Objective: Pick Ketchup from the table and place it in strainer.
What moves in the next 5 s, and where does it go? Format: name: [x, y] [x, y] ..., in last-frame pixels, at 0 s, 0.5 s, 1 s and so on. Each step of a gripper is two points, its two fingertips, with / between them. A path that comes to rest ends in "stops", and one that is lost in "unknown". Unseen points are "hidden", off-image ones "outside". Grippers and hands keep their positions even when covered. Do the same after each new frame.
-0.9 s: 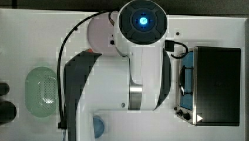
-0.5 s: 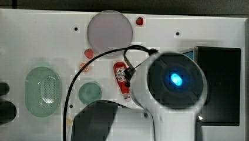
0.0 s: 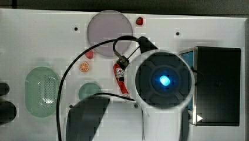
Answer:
red ketchup bottle: [122, 79] [122, 79] [122, 79] [122, 79] [122, 79] [122, 79] [122, 78] [124, 75] hidden [80, 88] [47, 87]
gripper: [147, 86]/[126, 67] [138, 82]/[117, 77] [134, 76]/[115, 78] [135, 79]/[118, 82] [133, 79]/[117, 82] [129, 80]/[117, 82] [131, 79]/[120, 81] [138, 75]/[124, 78] [128, 75]/[112, 78] [87, 83]/[72, 83] [48, 88]/[34, 90]

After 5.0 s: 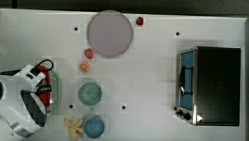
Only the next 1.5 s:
gripper: [47, 89]/[33, 91] [41, 92]/[27, 92] [48, 92]/[30, 90] [48, 91]/[29, 88]

